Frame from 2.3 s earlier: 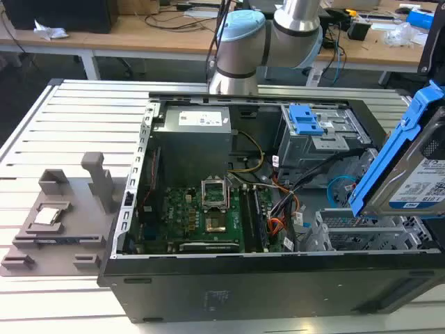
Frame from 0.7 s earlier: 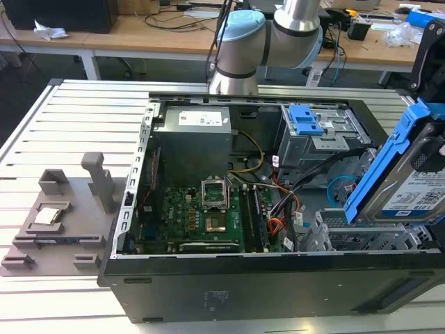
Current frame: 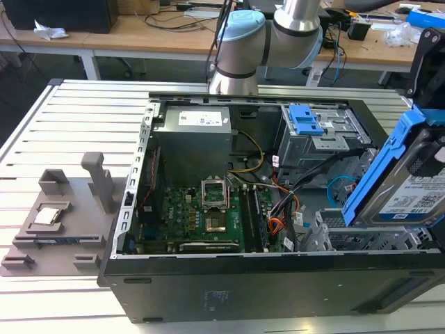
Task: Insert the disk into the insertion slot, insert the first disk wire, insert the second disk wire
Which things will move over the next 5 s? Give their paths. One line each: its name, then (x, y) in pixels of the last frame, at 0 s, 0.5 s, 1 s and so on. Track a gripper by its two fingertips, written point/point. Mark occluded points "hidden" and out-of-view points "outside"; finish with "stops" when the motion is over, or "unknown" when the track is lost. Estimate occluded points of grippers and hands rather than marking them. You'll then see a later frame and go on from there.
hard disk in blue caddy: (423, 170) (419, 167) (414, 165) (404, 171) (396, 176) (391, 178) (386, 183) (383, 186) (380, 190) (378, 193) (376, 195)
gripper: (405, 148)/(419, 169) (400, 146)/(414, 165) (394, 144)/(406, 163) (384, 152)/(395, 170) (377, 155)/(388, 173) (373, 157)/(383, 175) (369, 162)/(379, 180) (366, 167)/(375, 185) (363, 171)/(372, 189) (361, 175)/(369, 193) (359, 179)/(367, 196)

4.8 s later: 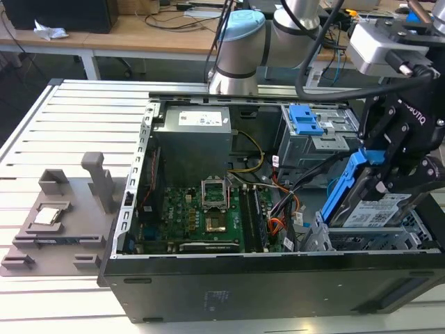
hard disk in blue caddy: (376, 195) (375, 196) (366, 211) (353, 236) stops
gripper: (359, 178)/(368, 195) (358, 179)/(367, 196) (358, 179)/(367, 197) (358, 178)/(367, 198) (359, 181)/(365, 195) (362, 188)/(362, 188) (362, 188)/(362, 188) (372, 187)/(372, 188) (382, 187)/(382, 187) (382, 191)/(382, 191) (378, 197)/(378, 197)

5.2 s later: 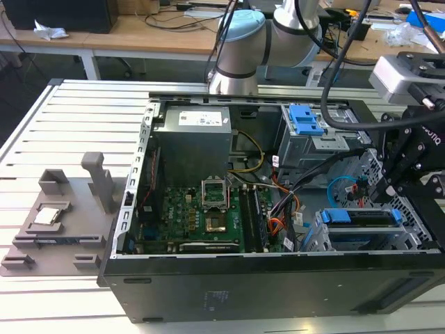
gripper: (377, 198)/(377, 199) (375, 202)/(375, 203) (375, 203)/(376, 203) (375, 203)/(376, 203) (376, 203)/(376, 203) (379, 199)/(379, 199) (380, 197)/(380, 198) (377, 193)/(383, 203) (375, 187)/(386, 207) (372, 181)/(382, 200) (371, 178)/(381, 197)

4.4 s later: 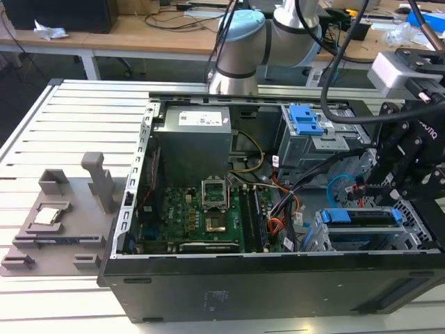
gripper: (373, 183)/(383, 202) (371, 178)/(381, 197) (375, 178)/(385, 197) (379, 178)/(390, 197) (377, 176)/(387, 194) (376, 177)/(386, 195) (371, 183)/(381, 201) (370, 184)/(380, 202) (372, 190)/(376, 197) (373, 192)/(375, 196) (379, 199)/(382, 203)

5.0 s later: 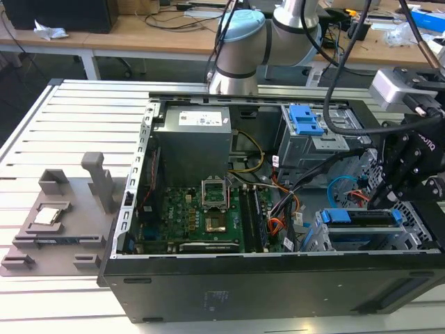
gripper: (379, 199)/(382, 203) (380, 203)/(382, 207) (379, 205)/(381, 209) (378, 206)/(381, 210) (378, 208)/(380, 212) (377, 207)/(380, 213) (382, 199)/(387, 207) (385, 190)/(387, 194) (385, 191)/(385, 192) stops

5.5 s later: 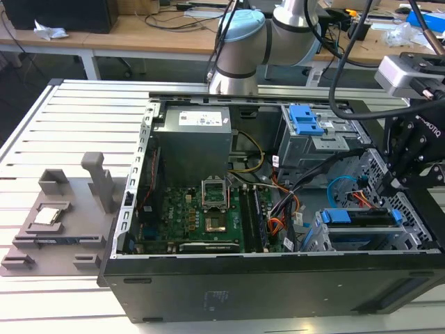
gripper: (384, 190)/(384, 191) (381, 185)/(387, 196) (382, 178)/(389, 189) (383, 176)/(389, 187) (382, 176)/(389, 187) (376, 170)/(382, 181) (368, 165)/(374, 175) (361, 164)/(366, 175) (357, 164)/(362, 175) stops

